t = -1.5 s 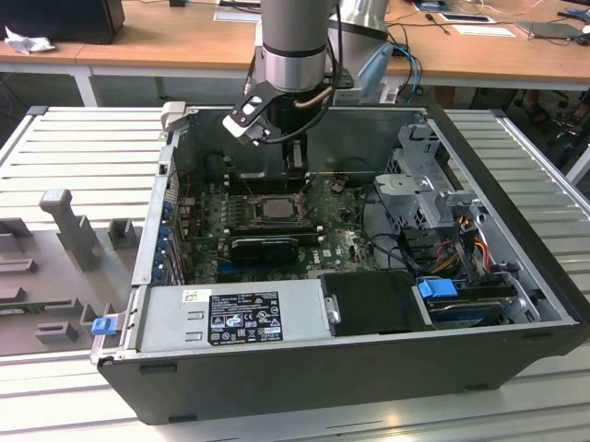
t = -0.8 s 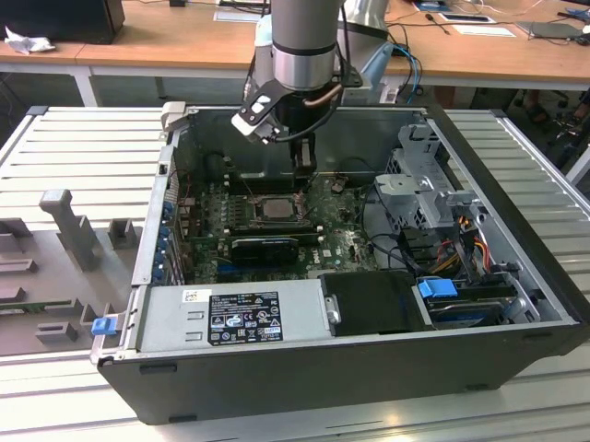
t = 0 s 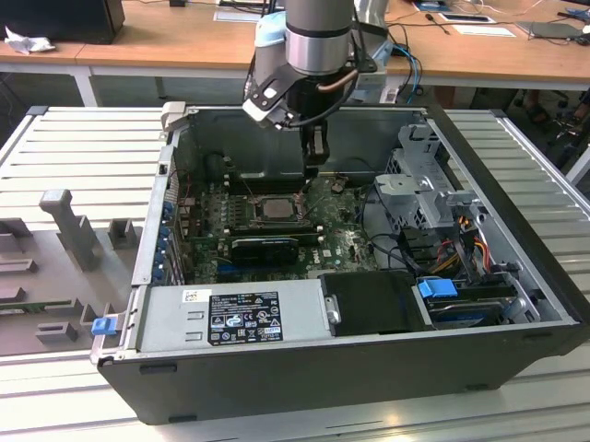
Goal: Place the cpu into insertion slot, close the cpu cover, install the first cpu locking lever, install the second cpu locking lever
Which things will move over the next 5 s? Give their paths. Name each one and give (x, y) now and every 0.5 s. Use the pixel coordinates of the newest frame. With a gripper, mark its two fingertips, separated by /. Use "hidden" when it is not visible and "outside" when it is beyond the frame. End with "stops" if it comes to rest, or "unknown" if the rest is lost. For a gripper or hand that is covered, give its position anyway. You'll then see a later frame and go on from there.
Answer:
gripper: (310, 178)/(310, 177) (336, 182)/(336, 182) (335, 188)/(335, 188) (332, 189)/(332, 188) (330, 189)/(330, 189) (328, 189)/(328, 189) (327, 189)/(327, 189) (326, 189)/(326, 189) stops

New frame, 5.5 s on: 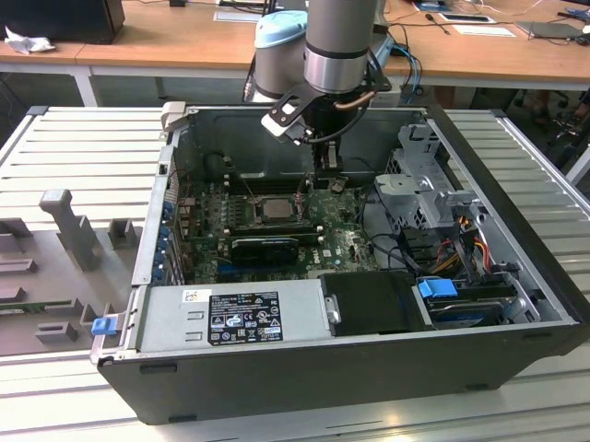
metal CPU socket cover: (303, 191) (302, 190) (301, 190) (300, 190) (299, 190) (298, 190) (285, 202) (278, 208) stops
gripper: (320, 189)/(320, 189) (319, 189)/(319, 189) (317, 189)/(317, 189) (316, 189)/(315, 189) (314, 189)/(314, 189) (313, 189)/(313, 189) (311, 189)/(311, 189) (309, 189)/(309, 189) (307, 191)/(307, 191) (303, 194)/(303, 194) (296, 197)/(296, 197)

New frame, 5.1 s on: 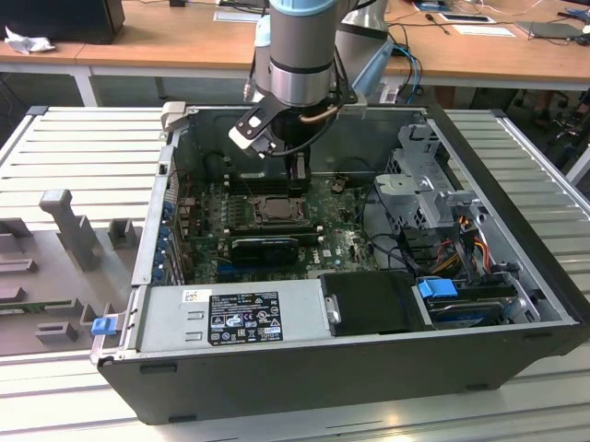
gripper: (295, 198)/(295, 197) (293, 200)/(293, 200) (281, 203)/(280, 202) (277, 203)/(277, 202) (277, 203)/(277, 202) (277, 200)/(277, 200) (277, 198)/(277, 198) (277, 196)/(277, 196) (277, 194)/(277, 194) (277, 189)/(277, 189) (278, 186)/(277, 186)

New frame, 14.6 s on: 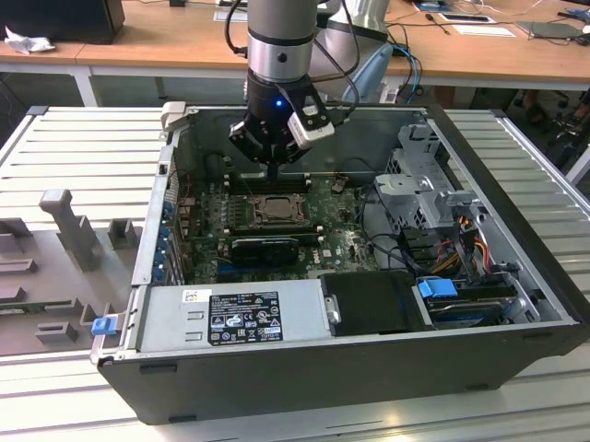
gripper: (272, 182)/(272, 182) (272, 182)/(271, 182) (271, 182)/(271, 182) (271, 183)/(271, 183) (271, 183)/(270, 183) (261, 183)/(261, 183) (253, 183)/(253, 183) (246, 183)/(245, 183) (235, 184)/(235, 184) stops

